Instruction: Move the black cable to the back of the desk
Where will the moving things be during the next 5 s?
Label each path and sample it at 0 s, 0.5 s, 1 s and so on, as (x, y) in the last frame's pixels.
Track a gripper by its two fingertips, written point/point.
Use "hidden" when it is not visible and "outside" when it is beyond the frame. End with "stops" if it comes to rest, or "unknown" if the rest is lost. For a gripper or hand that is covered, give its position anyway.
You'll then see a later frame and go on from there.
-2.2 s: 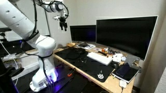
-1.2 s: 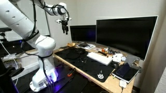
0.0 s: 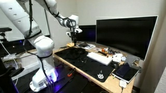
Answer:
black coiled cable: (82, 60) (82, 60) (82, 60) (82, 60) (82, 60) (82, 60) (82, 60) (82, 60) (82, 60) (81, 59) (81, 55)
gripper: (75, 46)/(75, 43) (78, 49)/(77, 47) (78, 50)/(77, 47) (79, 53)/(78, 51) (81, 57)/(79, 54) (83, 58)/(81, 56) (84, 59)/(81, 58) (84, 60)/(81, 58) (83, 60)/(81, 58) (82, 58)/(82, 58) (82, 54)/(82, 54)

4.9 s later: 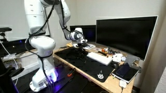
black coiled cable: (81, 56) (81, 51) (80, 46) (80, 42) (80, 40) (80, 40) (81, 40) (83, 39) (84, 41) (85, 42) (85, 43)
gripper: (82, 55)/(82, 55) (82, 50)/(81, 50) (81, 45)/(80, 45) (80, 41)/(80, 41) (81, 39)/(80, 39) (81, 40)/(80, 39) (82, 39)/(82, 39) (83, 39)/(83, 38) (85, 40)/(85, 39) (86, 41)/(85, 41) (86, 43)/(86, 42)

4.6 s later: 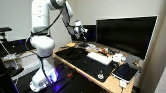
black coiled cable: (85, 42) (85, 44) (85, 45) (85, 46) (84, 46) (84, 47) (84, 48) (84, 48) stops
gripper: (86, 41)/(86, 41) (86, 43)/(85, 43) (86, 44)/(85, 44) (85, 45)/(85, 45) (85, 46)/(85, 45) (85, 46)/(85, 46) (84, 48)/(84, 47) (83, 48)/(83, 48) (83, 49)/(83, 49) stops

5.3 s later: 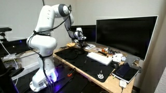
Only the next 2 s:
gripper: (83, 50)/(82, 50) (83, 49)/(82, 49) (82, 48)/(81, 46) (80, 46)/(78, 45) (78, 44)/(76, 42)

